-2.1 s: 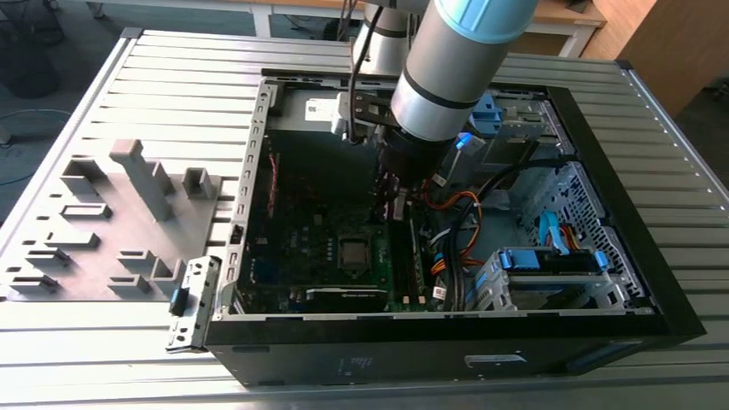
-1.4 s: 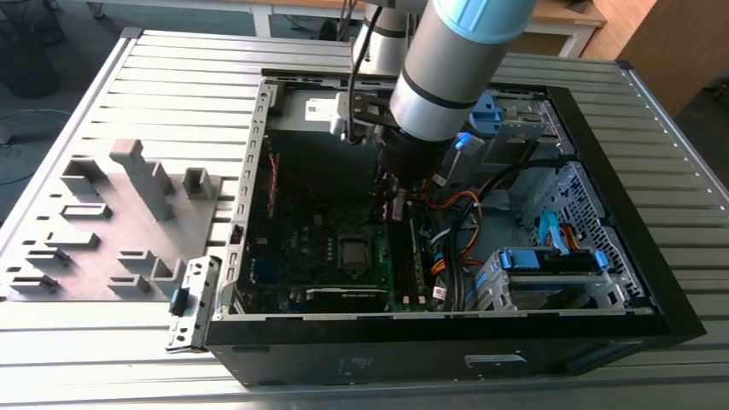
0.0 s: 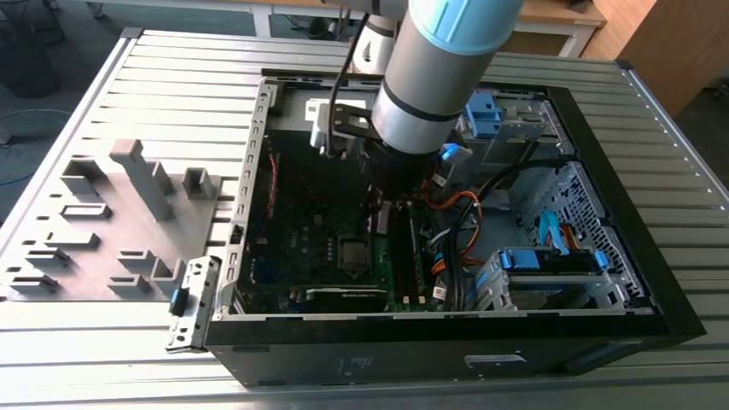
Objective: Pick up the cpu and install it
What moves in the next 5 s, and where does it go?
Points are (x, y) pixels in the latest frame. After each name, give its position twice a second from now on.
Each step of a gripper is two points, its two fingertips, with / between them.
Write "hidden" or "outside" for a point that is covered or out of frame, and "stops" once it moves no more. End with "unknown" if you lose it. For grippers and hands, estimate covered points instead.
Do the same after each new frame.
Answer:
gripper: (364, 232)/(364, 232) (363, 237)/(363, 237) (361, 239)/(361, 239) (361, 239)/(361, 239) (361, 239)/(361, 239) (361, 238)/(361, 238) (361, 232)/(361, 232) (361, 227)/(361, 227) (361, 224)/(361, 225) (361, 217)/(361, 218) (365, 216)/(365, 217)

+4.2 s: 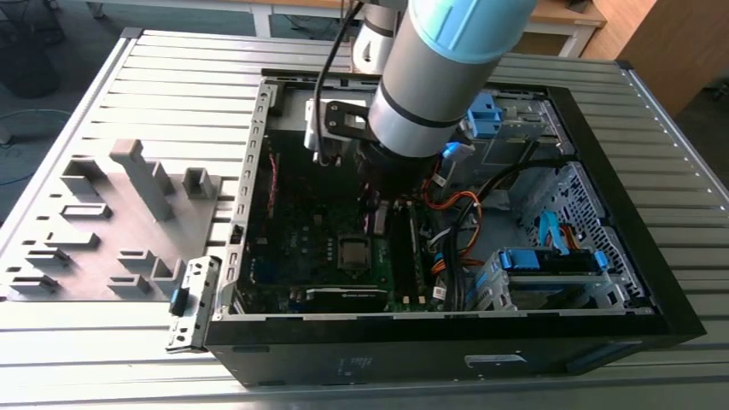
gripper: (361, 220)/(361, 220) (362, 217)/(362, 217) (367, 216)/(367, 216) (368, 212)/(368, 212) (368, 206)/(368, 207) (369, 205)/(369, 205) (364, 204)/(364, 204) (364, 201)/(364, 202) (364, 197)/(364, 197) (364, 191)/(364, 192) (364, 189)/(364, 189)

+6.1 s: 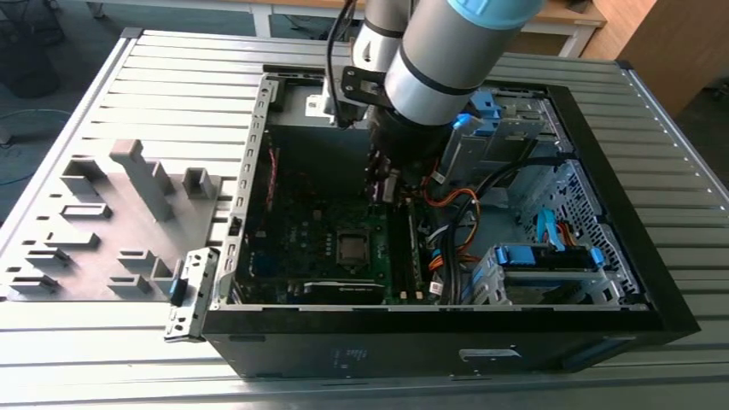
gripper: (370, 193)/(370, 194) (381, 193)/(381, 194) (385, 192)/(385, 192) (386, 189)/(386, 189) (386, 187)/(386, 187) (385, 187)/(385, 187) (385, 185)/(385, 186) (384, 186)/(384, 187) (383, 189)/(383, 189) (382, 192)/(382, 192) (381, 197)/(381, 197)

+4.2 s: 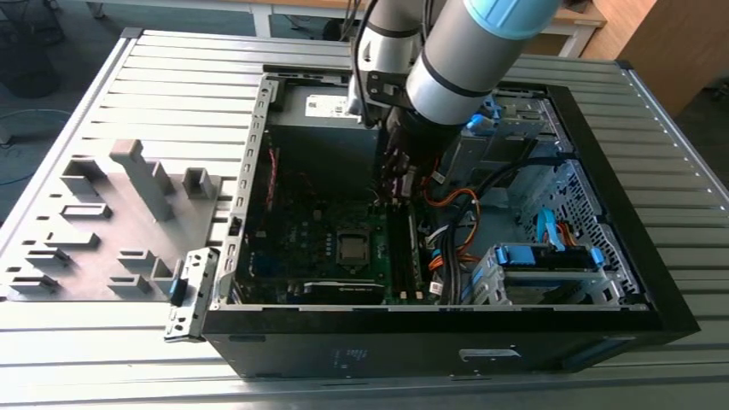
gripper: (382, 190)/(382, 191) (381, 194)/(381, 194) (381, 200)/(381, 200) (381, 208)/(381, 208) (381, 218)/(381, 218) (380, 227)/(380, 227) (379, 232)/(379, 233) (379, 233)/(379, 233) (378, 234)/(377, 234) (375, 235)/(375, 236) (372, 238)/(372, 238)

